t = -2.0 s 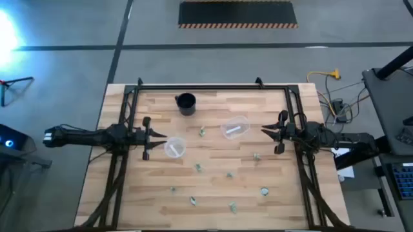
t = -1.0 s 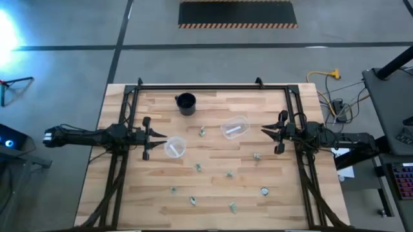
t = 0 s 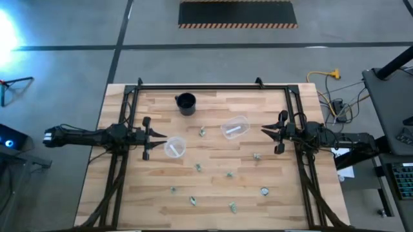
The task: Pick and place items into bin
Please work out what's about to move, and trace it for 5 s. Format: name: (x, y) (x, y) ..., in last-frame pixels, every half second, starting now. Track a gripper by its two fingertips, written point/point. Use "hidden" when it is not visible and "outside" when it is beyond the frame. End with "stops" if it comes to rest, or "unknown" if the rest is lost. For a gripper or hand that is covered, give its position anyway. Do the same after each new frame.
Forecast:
robot's left gripper: (167, 138)/(167, 142) (167, 138)/(167, 142) (166, 136)/(166, 140) (158, 128)/(159, 132) (158, 140)/(157, 144) (166, 148)/(164, 151) (168, 148)/(167, 152) (169, 149)/(168, 153) stops
robot's right gripper: (261, 129)/(261, 127) (261, 129)/(261, 127) (262, 128)/(262, 126) (262, 128)/(262, 126) (264, 134)/(263, 131) (256, 134)/(255, 132) (247, 140)/(247, 137) (255, 148)/(256, 146) (257, 157)/(258, 152) stops

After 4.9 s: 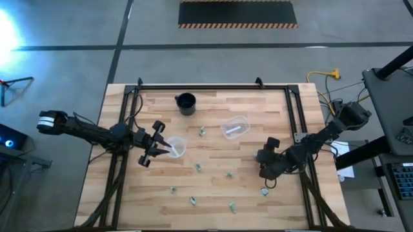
green wrapped candy: (257, 157) (257, 157) (257, 157) (254, 153) (245, 134) (242, 129) (239, 124) (234, 127) stops
robot's left gripper: (171, 147)/(169, 150) (171, 146)/(170, 150) (171, 146)/(170, 150) (171, 146)/(170, 150) (171, 146)/(169, 150) (171, 146)/(169, 150) (171, 146)/(169, 150) (171, 146)/(169, 150) (173, 145)/(172, 149) (181, 158)/(180, 162) (182, 176)/(181, 180)
robot's right gripper: (257, 159)/(259, 152) (256, 160)/(258, 154) (256, 158)/(257, 156) (252, 153)/(252, 153) (245, 132)/(245, 132) (240, 123)/(240, 123) (240, 121)/(240, 121) (238, 123)/(239, 120) (236, 123)/(237, 120) (238, 128)/(239, 125) (240, 135)/(241, 132)

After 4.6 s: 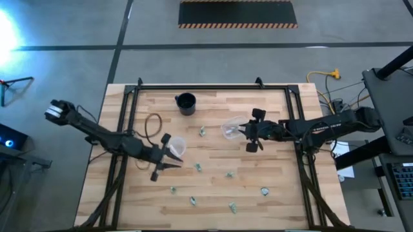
green wrapped candy: (173, 189) (173, 189) (173, 189) (173, 189) (173, 189) (173, 189) (173, 189) (174, 189) (175, 186) (177, 171) (174, 152)
robot's left gripper: (182, 161)/(181, 165) (179, 181)/(179, 184) (174, 187)/(174, 191) (172, 185)/(171, 188) (172, 183)/(171, 190) (172, 183)/(171, 190) (175, 186)/(174, 193) (175, 189)/(174, 192) (175, 190)/(175, 190) (176, 167)/(176, 167) (173, 147)/(173, 147)
robot's right gripper: (239, 130)/(239, 126) (240, 136)/(241, 134) stops

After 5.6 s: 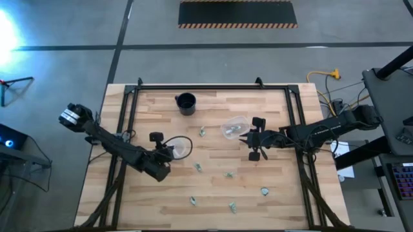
green wrapped candy: (229, 175) (229, 175) (229, 175) (229, 175) (229, 175) (229, 175) (231, 168) (233, 161) (235, 149) (236, 127) (236, 121)
robot's left gripper: (174, 147)/(174, 147) (175, 146)/(175, 148) (181, 147)/(182, 150) stops
robot's right gripper: (239, 139)/(240, 137) (240, 139)/(240, 137) (241, 157)/(240, 155) (237, 169)/(236, 167) (234, 176)/(233, 170) (232, 178)/(230, 172) (231, 177)/(231, 173) (231, 173)/(231, 173) (237, 149)/(237, 149) (238, 125)/(238, 125) (239, 124)/(239, 124)

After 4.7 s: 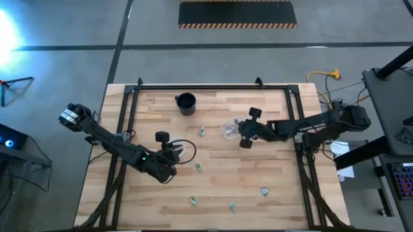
green wrapped candy: (198, 168) (198, 168) (198, 168) (198, 168) (198, 168) (198, 168) (198, 168) (198, 168) (198, 168) (199, 167) (198, 156)
robot's left gripper: (182, 145)/(182, 148) (182, 145)/(182, 148) (182, 145)/(182, 148) (183, 151)/(183, 153) (192, 165)/(191, 168) (198, 162)/(197, 165) (199, 161)/(198, 164) (198, 161)/(198, 164) (199, 162)/(198, 165) (199, 163)/(199, 164) (198, 152)/(198, 152)
robot's right gripper: (239, 124)/(239, 124) (238, 123)/(238, 123) (238, 124)/(238, 123) (236, 123)/(237, 120) (237, 132)/(238, 130) (238, 143)/(238, 140) stops

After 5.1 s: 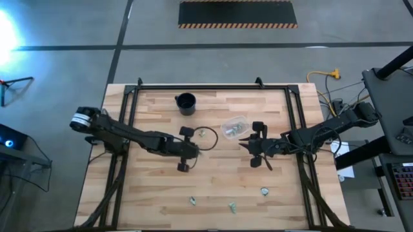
green wrapped candy: (197, 153) hidden hidden hidden hidden hidden (179, 150) stops
robot's left gripper: (198, 150)/(198, 150) (186, 144)/(186, 144) (177, 143)/(177, 143) (176, 143)/(176, 143) (176, 142)/(176, 144) (176, 143)/(176, 145) (171, 143)/(172, 146) (170, 144)/(170, 147) stops
robot's right gripper: (239, 143)/(239, 140) (239, 143)/(239, 140) (239, 143)/(239, 140) (239, 143)/(239, 140) (239, 143)/(239, 140) (227, 148)/(227, 146) (210, 141)/(209, 139) (202, 135)/(202, 133) (201, 132)/(199, 127) stops

